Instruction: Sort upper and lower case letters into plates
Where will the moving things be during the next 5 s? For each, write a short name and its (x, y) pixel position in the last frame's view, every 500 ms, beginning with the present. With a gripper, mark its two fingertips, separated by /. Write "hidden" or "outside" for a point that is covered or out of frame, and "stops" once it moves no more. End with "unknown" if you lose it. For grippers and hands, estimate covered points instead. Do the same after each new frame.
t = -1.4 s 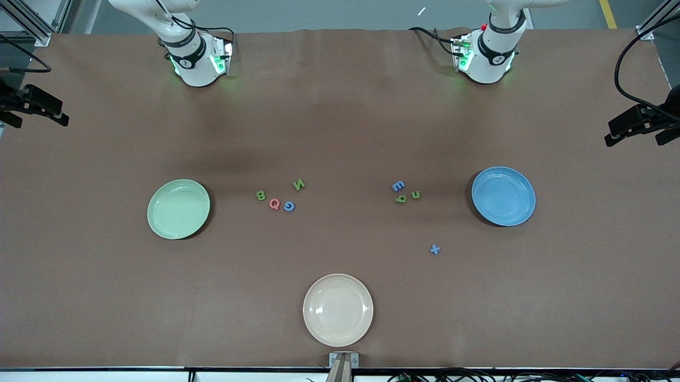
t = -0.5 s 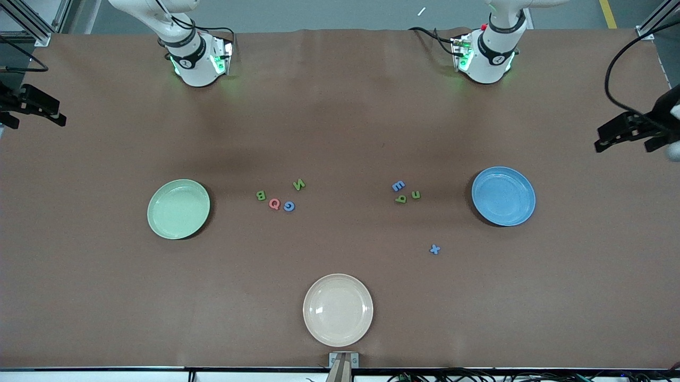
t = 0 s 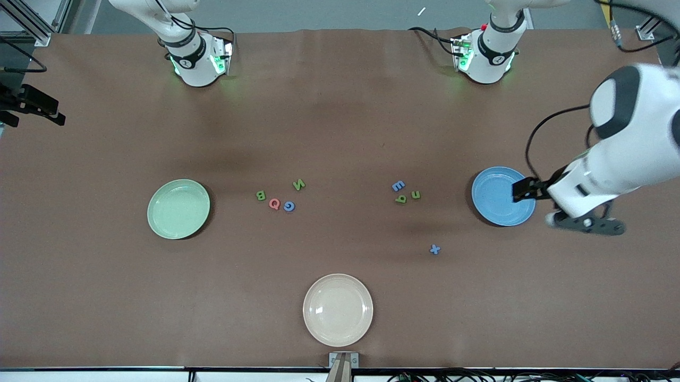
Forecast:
robot's left gripper: (512, 201)/(550, 207) (452, 228)/(484, 236) (428, 241)/(457, 244) (427, 246)/(452, 249) (425, 247)/(444, 250) (425, 250)/(441, 252) (428, 251)/(439, 252) (430, 252)/(437, 252) (450, 245)/(458, 245) (494, 218)/(503, 219) (510, 204)/(517, 206)
robot's right gripper: (20, 123)/(63, 122) (10, 124)/(53, 123) (33, 161)/(72, 162) (76, 173)/(106, 183) (147, 177)/(168, 200) (207, 185)/(221, 210) (240, 188)/(251, 212) (251, 191)/(261, 211) (253, 190)/(262, 208) (257, 188)/(266, 205) (260, 194)/(264, 202)

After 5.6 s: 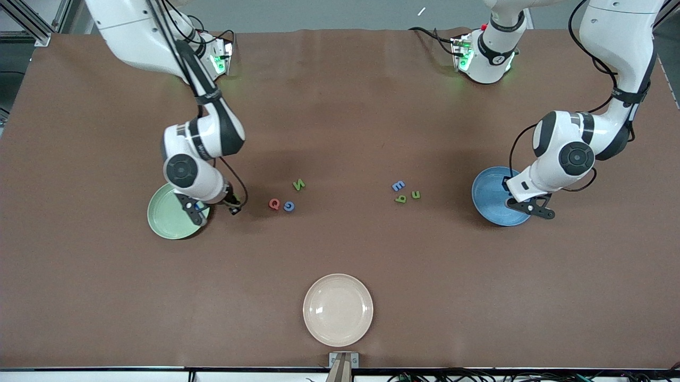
robot's left gripper: (511, 194)/(518, 196) (508, 190)/(515, 193) (507, 189)/(514, 192) (505, 189)/(516, 192) (496, 190)/(520, 198) (455, 191)/(484, 196) (414, 193)/(441, 189) (411, 203)/(436, 197) (409, 201)/(432, 197) (410, 198)/(425, 196) (410, 197)/(418, 195)
robot's right gripper: (230, 196)/(236, 204) (192, 201)/(199, 208) (181, 199)/(188, 206) (190, 200)/(196, 206) (186, 196)/(201, 209) (174, 190)/(196, 207) (213, 189)/(231, 211) (255, 194)/(269, 216) (270, 197)/(282, 215) (273, 199)/(281, 212) (273, 201)/(279, 211)

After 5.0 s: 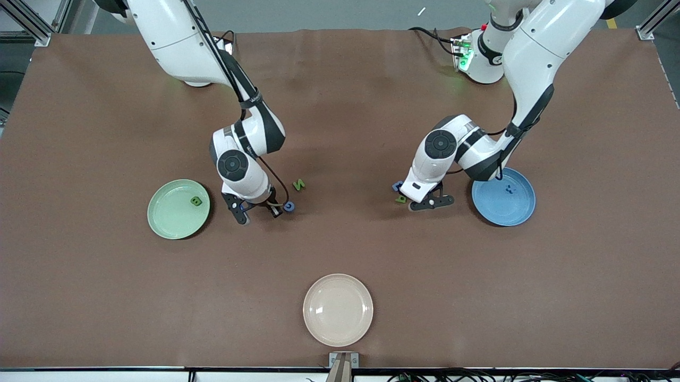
robot's left gripper: (411, 197)/(418, 195) (433, 197)/(441, 196) (484, 192)/(493, 193) (491, 188)/(499, 189) (490, 187)/(498, 188) (489, 186)/(496, 188) (488, 184)/(496, 186) (488, 184)/(496, 186) (484, 184)/(507, 189) (472, 185)/(501, 191) (422, 187)/(452, 186)
robot's right gripper: (272, 201)/(278, 210) (215, 202)/(223, 211) (171, 201)/(181, 209) (166, 198)/(175, 204) (172, 194)/(181, 201) (172, 192)/(185, 201) (171, 192)/(192, 208) (225, 192)/(250, 204) (262, 198)/(287, 209) (274, 203)/(296, 212) (281, 203)/(297, 210)

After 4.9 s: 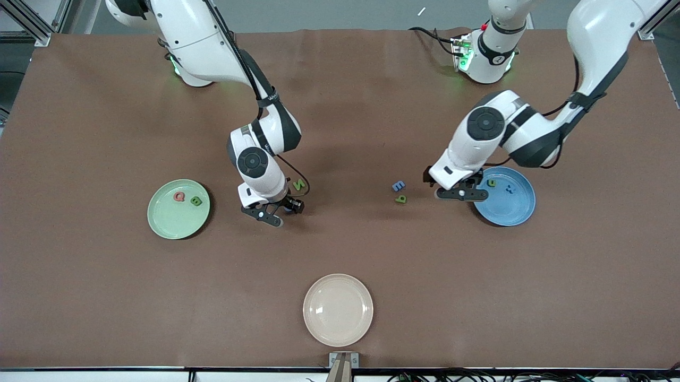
robot's left gripper: (433, 185)/(463, 186) (395, 196)/(423, 192) (386, 203)/(410, 199) (390, 198)/(411, 195) (389, 201)/(405, 198) (392, 201)/(402, 200) (400, 207)/(411, 205) (450, 201)/(462, 200) (494, 201)/(506, 201) (504, 209)/(516, 209) (503, 211)/(515, 212)
robot's right gripper: (279, 203)/(297, 211) (285, 205)/(294, 208) (261, 206)/(270, 210) (194, 214)/(204, 216) (167, 215)/(177, 217) (164, 218)/(173, 220) (160, 216)/(180, 220) (180, 208)/(206, 216) (238, 192)/(262, 205) (270, 180)/(291, 197) (284, 177)/(302, 193)

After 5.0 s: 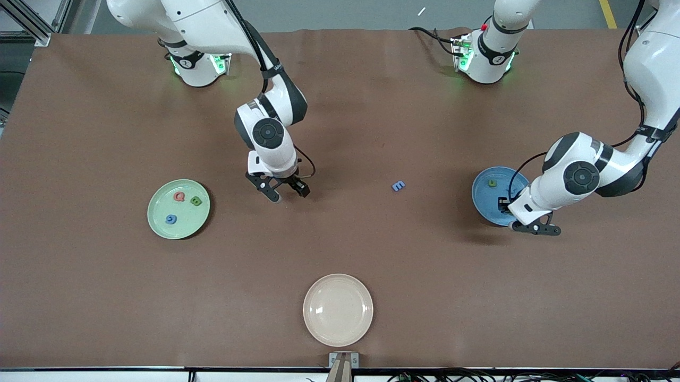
robot's left gripper: (503, 211)/(515, 212) (506, 210)/(517, 211) (506, 210)/(517, 211) (505, 209)/(519, 211) (499, 209)/(522, 213) (480, 205)/(509, 209) (430, 194)/(459, 191) (401, 193)/(424, 178) (389, 195)/(409, 179) stops
robot's right gripper: (284, 177)/(302, 193) (288, 181)/(301, 193) (293, 183)/(304, 193) (295, 183)/(305, 191) (296, 184)/(303, 190) (289, 188)/(296, 195) (240, 202)/(248, 208) (178, 214)/(187, 218) (166, 215)/(174, 218) (169, 213)/(178, 217) (158, 209)/(182, 218)

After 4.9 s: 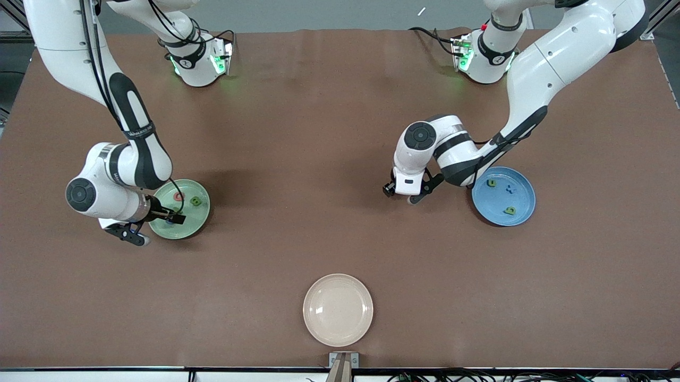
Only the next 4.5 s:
robot's left gripper: (391, 193)/(405, 181) (391, 192)/(403, 182) (392, 191)/(400, 184) (395, 195)/(405, 190) (428, 200)/(440, 198) (472, 200)/(485, 200) (491, 199)/(503, 200) (494, 202)/(506, 203) (488, 206)/(500, 208) (487, 206)/(500, 208)
robot's right gripper: (161, 210)/(183, 219) (147, 206)/(173, 215) (120, 197)/(152, 201) (78, 176)/(115, 179) (38, 174)/(77, 176) (18, 175)/(61, 176) (24, 173)/(66, 174) (39, 169)/(80, 169) (39, 151)/(80, 151) (36, 137)/(77, 136)

